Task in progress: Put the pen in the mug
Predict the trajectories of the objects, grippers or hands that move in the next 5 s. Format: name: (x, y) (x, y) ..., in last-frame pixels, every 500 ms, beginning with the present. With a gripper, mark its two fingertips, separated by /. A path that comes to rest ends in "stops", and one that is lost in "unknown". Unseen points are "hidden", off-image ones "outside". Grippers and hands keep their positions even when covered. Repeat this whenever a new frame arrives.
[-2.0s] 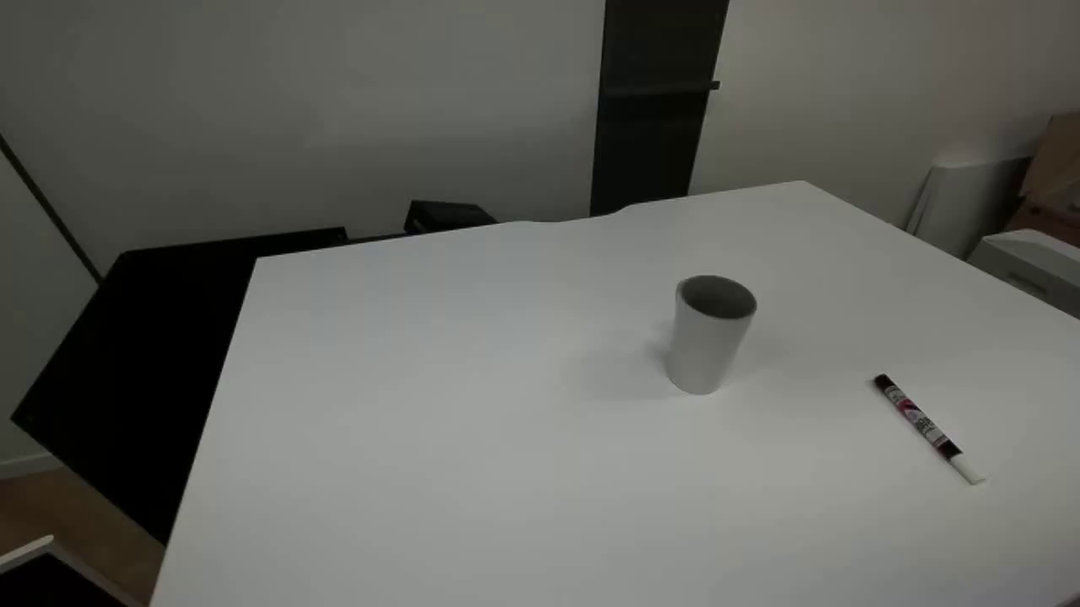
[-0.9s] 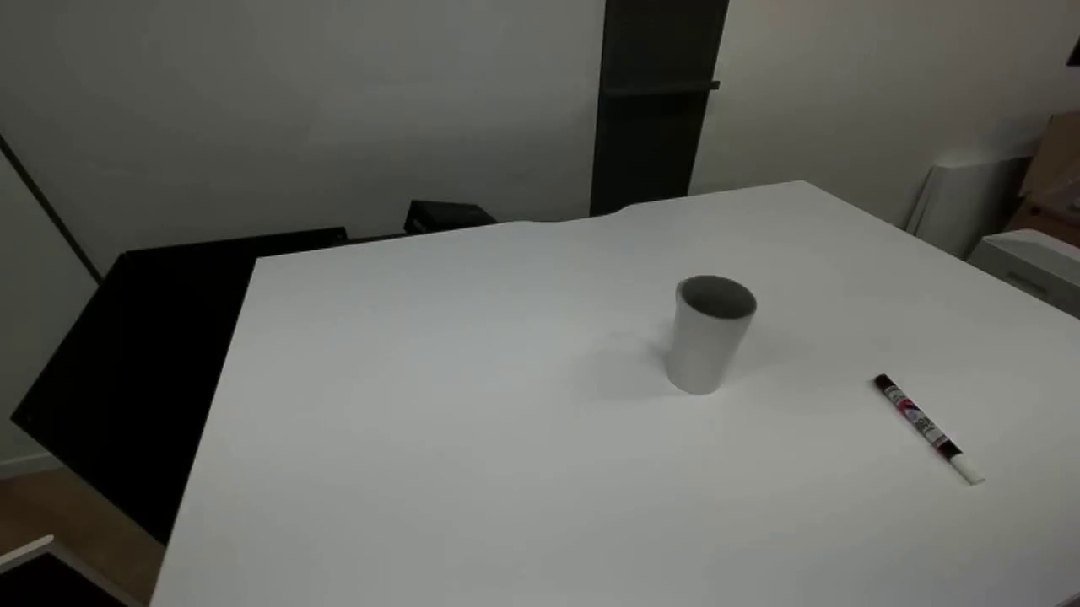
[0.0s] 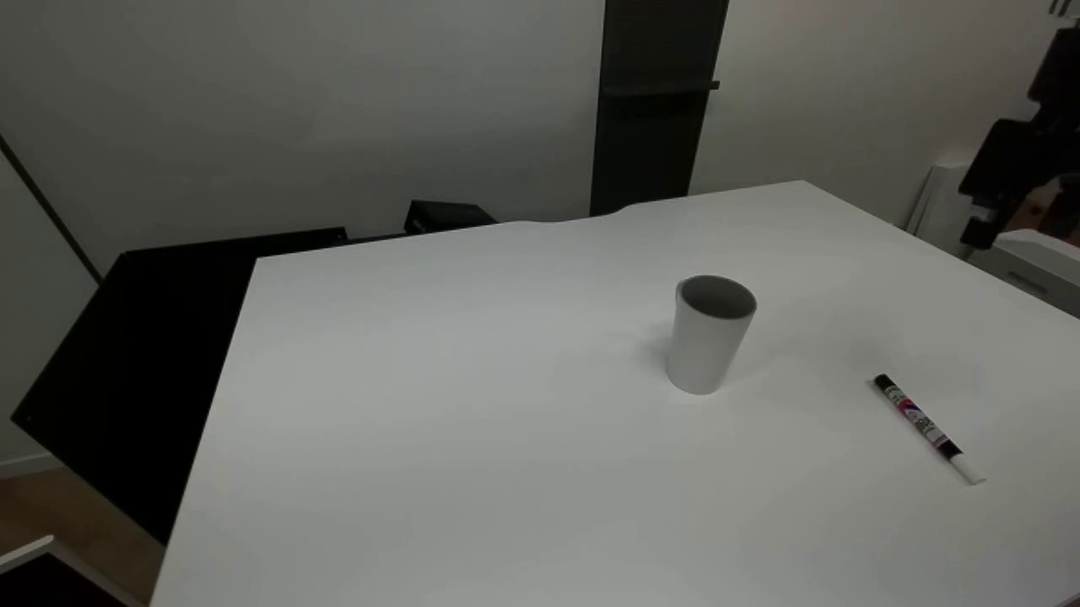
gripper: (1049, 233)/(977, 245) (1034, 295)/(961, 306) (1036, 308)/(963, 319) (1047, 377)/(973, 390) (1032, 408)/(957, 416) (1002, 413)/(931, 421) (1007, 436)/(941, 449) (1003, 434)/(938, 449) (999, 432)/(931, 444) stops

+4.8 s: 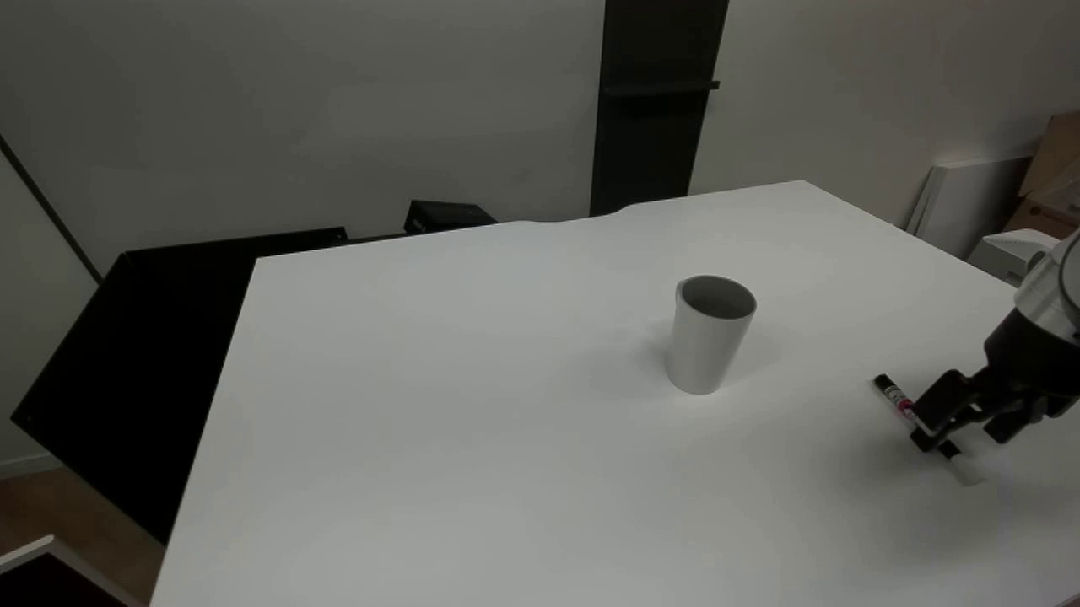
marker pen with white cap: (928, 430) (930, 429) (932, 427) (941, 421) (966, 406) (991, 390) (976, 357) (942, 315) (899, 279) (836, 258) (779, 243)
gripper: (994, 433)/(925, 442) (990, 440)/(922, 448) (970, 445)/(929, 449) (965, 439)/(943, 440) (980, 427)/(957, 429) (1013, 406)/(984, 404) (1037, 360)/(1001, 353) (989, 332)/(954, 320) (915, 277)/(883, 266) (842, 245)/(813, 235) (795, 250)/(765, 240)

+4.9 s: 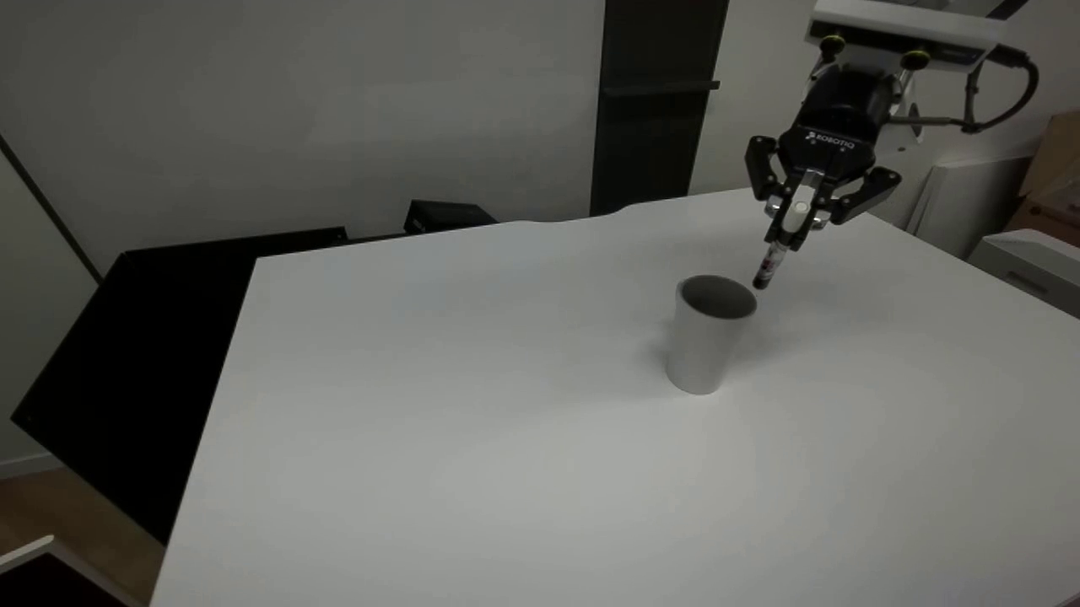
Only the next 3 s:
marker pen with white cap: (781, 239) (764, 265) (746, 290) (730, 314) (719, 334) stops
gripper: (798, 250)/(769, 240) (782, 268)/(752, 258) (765, 295)/(737, 285) (763, 305)/(719, 287) (804, 277)/(729, 250) (882, 265)/(810, 258) (915, 250)/(857, 261)

